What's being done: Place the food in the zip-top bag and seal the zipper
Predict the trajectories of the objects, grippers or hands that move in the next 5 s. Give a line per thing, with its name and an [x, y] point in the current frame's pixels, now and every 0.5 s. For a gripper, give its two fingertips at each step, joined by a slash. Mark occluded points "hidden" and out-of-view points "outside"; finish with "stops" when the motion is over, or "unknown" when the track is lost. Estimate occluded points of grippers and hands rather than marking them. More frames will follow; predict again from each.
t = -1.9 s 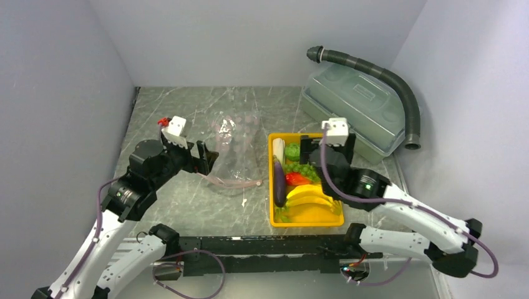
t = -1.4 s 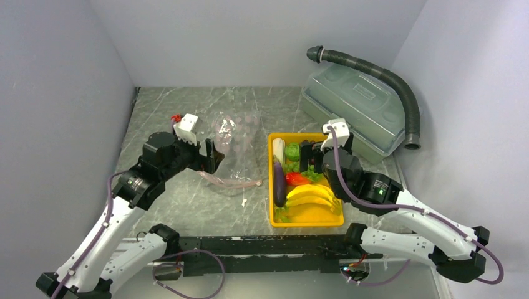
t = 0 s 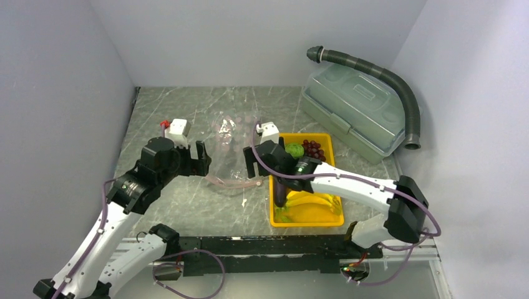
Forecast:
clear zip-top bag: [235, 149] [235, 149] [235, 149] [233, 150] [231, 149] [227, 144] [223, 138] [228, 133] [232, 135] [228, 137] [225, 140]
robot's left gripper: [185, 156]/[210, 159] [181, 156]/[206, 159] [180, 156]/[205, 159] [180, 156]/[205, 159] [179, 156]/[205, 159] [182, 157]/[207, 161] [193, 161]/[215, 172] [211, 167]/[229, 184] [217, 156]/[234, 177] [224, 153]/[238, 176] [223, 152]/[234, 169]
robot's right gripper: [248, 164]/[269, 157] [230, 162]/[251, 158] [221, 166]/[242, 162] [227, 169]/[242, 166] [234, 168]/[234, 168] [233, 165]/[233, 165] [231, 157]/[231, 157] [238, 148]/[238, 148] [238, 145]/[238, 145] [235, 149]/[235, 149] [232, 152]/[232, 152]

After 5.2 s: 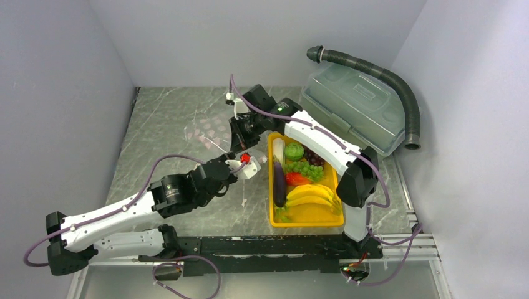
clear zip-top bag: [223, 142] [221, 152] [218, 161] [217, 163] [216, 164] [215, 164] [217, 162] stops
robot's left gripper: [226, 156]/[230, 163] [227, 159]/[227, 159] [224, 155]/[224, 155] [224, 154]/[224, 154] [223, 154]/[223, 154] [225, 157]/[225, 157] [215, 160]/[230, 160] [215, 149]/[235, 152] [214, 150]/[223, 153] [211, 146]/[214, 147] [207, 142]/[207, 142]
robot's right gripper: [231, 154]/[231, 154] [231, 154]/[238, 152] [248, 146]/[263, 142] [258, 147]/[275, 147] [242, 148]/[256, 150] [238, 155]/[245, 155] [239, 150]/[240, 150] [235, 147]/[235, 147] [238, 148]/[238, 148] [237, 149]/[237, 149] [238, 153]/[239, 153]

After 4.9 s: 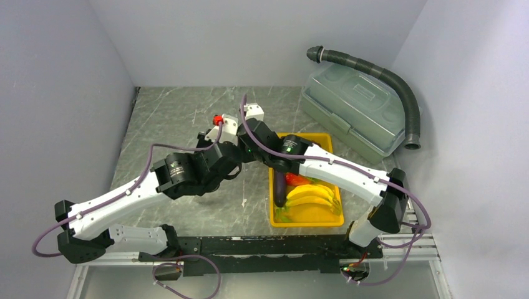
clear zip-top bag: [220, 159] [221, 161] [221, 162] [218, 163] [211, 163] [202, 162] [197, 162] stops
purple eggplant: [279, 182] [279, 182] [279, 182] [279, 182] [279, 182] [279, 182] [279, 182] [279, 182] [280, 182] [294, 168] [313, 174]
robot's left gripper: [208, 143]/[208, 143] [204, 142]/[204, 142] [206, 144]/[206, 144] [209, 146]/[209, 146] [211, 149]/[211, 149] [206, 151]/[206, 151] [211, 155]/[211, 155] stops
robot's right gripper: [237, 151]/[238, 151] [242, 159]/[242, 159] [237, 161]/[242, 161] [237, 155]/[252, 152] [277, 158]/[294, 155] [289, 177]/[309, 174] [280, 181]/[298, 180] [275, 182]/[289, 181] [276, 181]/[286, 180] [290, 165]/[300, 165] [313, 170]/[324, 169]

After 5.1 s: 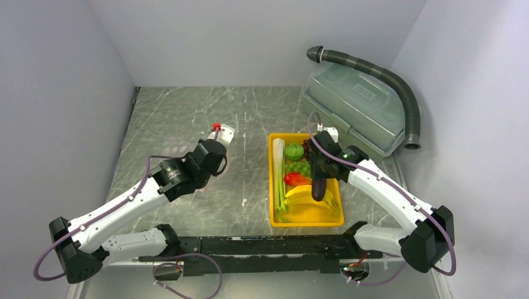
purple eggplant: [319, 176] [321, 185] [316, 198] [307, 210] [306, 211] [306, 211] [306, 211] [303, 212] [299, 212] stops
robot's right gripper: [316, 173]/[326, 173] [320, 184]/[331, 185] [316, 182]/[334, 185] [299, 167]/[315, 169] [280, 173]/[293, 173] [278, 182]/[291, 182] [275, 187]/[287, 187] [273, 188]/[285, 189] [270, 187]/[281, 187] [274, 187]/[275, 187] [277, 187]/[278, 187]

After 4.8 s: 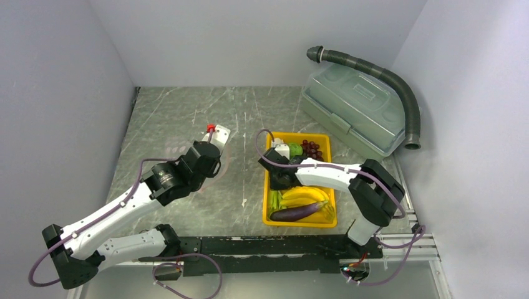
clear zip-top bag: [197, 162] [197, 162] [198, 160] [200, 159] [201, 160] [202, 160] [204, 162] [209, 164] [210, 166] [211, 169] [210, 173]
green and white celery stalk: [276, 177] [278, 171] [283, 164] [284, 155] [280, 158] [269, 181] [264, 202] [255, 202] [243, 194] [230, 186] [222, 186]
round green vegetable: [293, 151] [295, 150] hidden [280, 151] [279, 149] [279, 149] [279, 149] hidden hidden hidden hidden
robot's left gripper: [209, 156]/[209, 156] [210, 156]/[210, 156] [214, 158]/[214, 158] [218, 158]/[218, 158] [219, 159]/[219, 159] [221, 160]/[221, 160] [224, 162]/[224, 162] [228, 165]/[228, 165] stops
robot's right gripper: [275, 187]/[276, 187] [279, 179]/[280, 179] [283, 171]/[284, 171] [285, 162]/[286, 162] [280, 168]/[281, 167] [273, 194]/[274, 193] [272, 212]/[272, 211] [260, 209]/[261, 208] [245, 201]/[245, 200] [231, 187]/[237, 185] [228, 179]/[239, 177]

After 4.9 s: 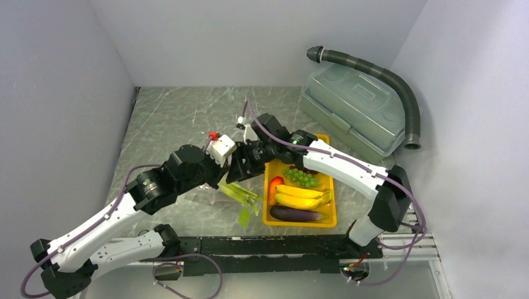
clear zip-top bag: [210, 173] [210, 173] [212, 172] [211, 171] [210, 171] [209, 171] [208, 172] [203, 178] [208, 187] [207, 178] [212, 177]
green and white celery stalk: [222, 186] [223, 187] [223, 187] [223, 184] [223, 183] [222, 183] [220, 183] [215, 183] [221, 183] [226, 187] [235, 183]
robot's left gripper: [230, 167]/[230, 167] [229, 166]/[229, 166] [230, 159]/[230, 159] [231, 159]/[231, 159] [229, 160]/[229, 160] [225, 158]/[225, 158] [227, 158]/[227, 158] [223, 145]/[223, 145] [219, 131]/[224, 134] [203, 127]/[226, 137] [171, 125]/[201, 132]
robot's right gripper: [227, 181]/[238, 179] [238, 172]/[249, 169] [238, 200]/[246, 190] [225, 196]/[233, 183] [217, 200]/[223, 186] [214, 195]/[220, 180] [214, 194]/[214, 193] [206, 182]/[206, 181] [206, 166]/[206, 165] [217, 147]/[217, 147] [223, 132]/[223, 132]

